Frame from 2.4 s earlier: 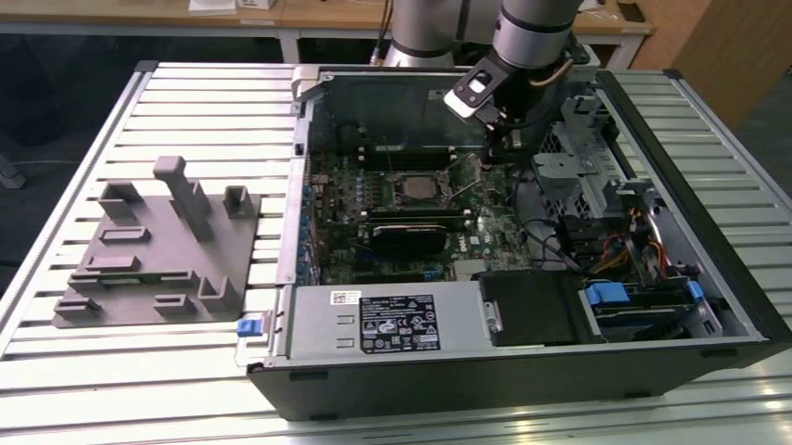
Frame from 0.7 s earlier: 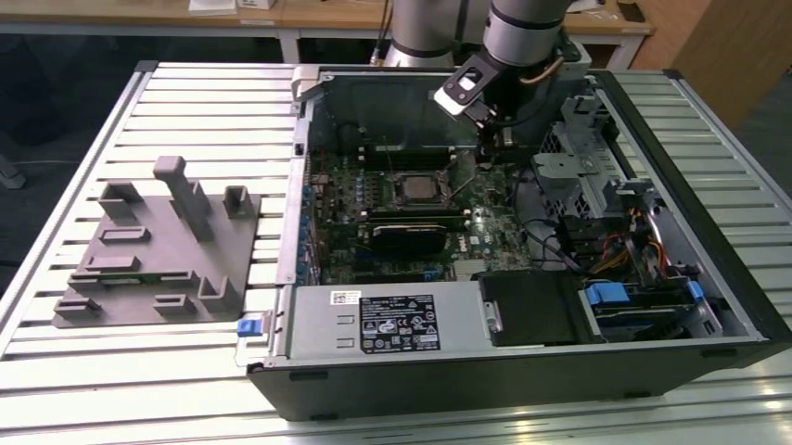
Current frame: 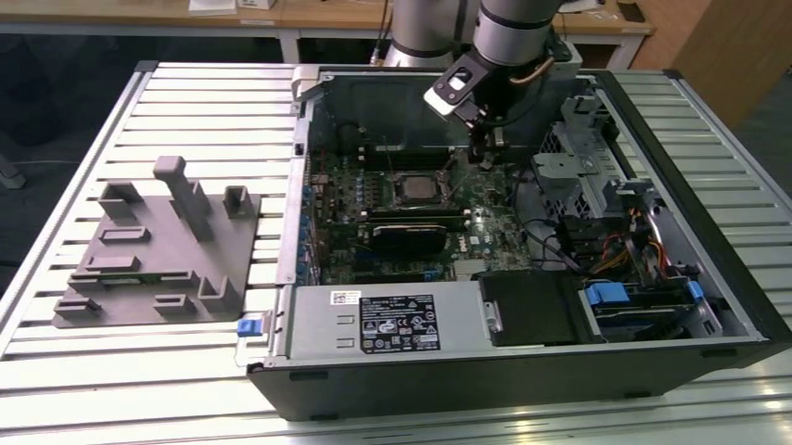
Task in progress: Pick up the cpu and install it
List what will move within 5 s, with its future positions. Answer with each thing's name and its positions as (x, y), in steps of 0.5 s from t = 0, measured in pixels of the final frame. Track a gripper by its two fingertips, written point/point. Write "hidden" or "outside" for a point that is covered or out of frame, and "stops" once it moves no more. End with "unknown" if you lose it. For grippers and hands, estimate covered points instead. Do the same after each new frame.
metal CPU socket lever: (458, 184) (456, 183) (453, 183) (452, 182) (450, 182) (448, 182) (447, 182) (445, 182) (442, 182) (438, 183) (433, 185)
gripper: (473, 165)/(473, 164) (470, 166)/(470, 165) (466, 167)/(466, 167) (463, 168)/(463, 168) (461, 169)/(461, 168) (458, 169)/(458, 169) (454, 170)/(454, 169) (452, 170)/(452, 170) (448, 171)/(448, 171) (438, 173)/(438, 173) (427, 175)/(427, 174)

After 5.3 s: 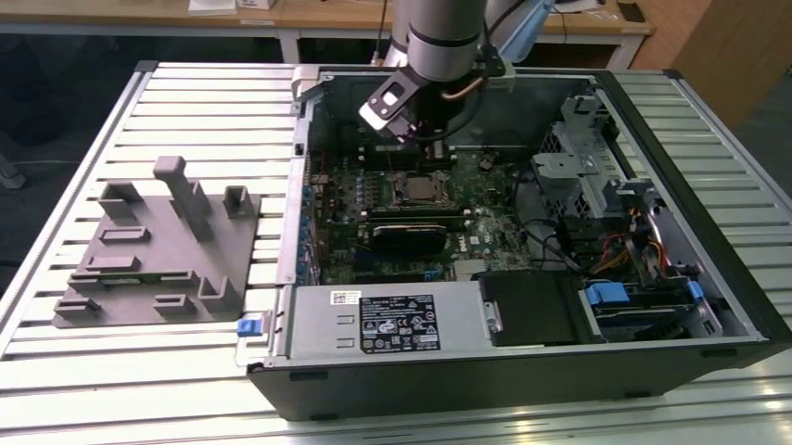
metal CPU socket lever: (431, 187) (428, 189) (426, 192) (424, 195) (423, 197) stops
gripper: (425, 175)/(425, 175) (419, 177)/(419, 177) (414, 179)/(414, 179) (410, 182)/(410, 182) stops

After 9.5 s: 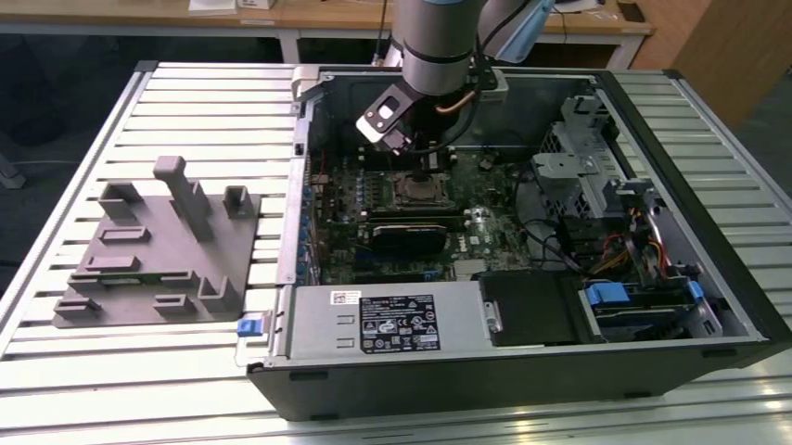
gripper: (421, 183)/(421, 183) (421, 182)/(421, 181) (421, 179)/(421, 179) (422, 179)/(422, 178) (422, 178)/(422, 178) (422, 178)/(422, 177) (422, 175)/(422, 175) (423, 171)/(422, 171) (423, 166)/(423, 166) (424, 159)/(424, 158) (425, 155)/(425, 155)

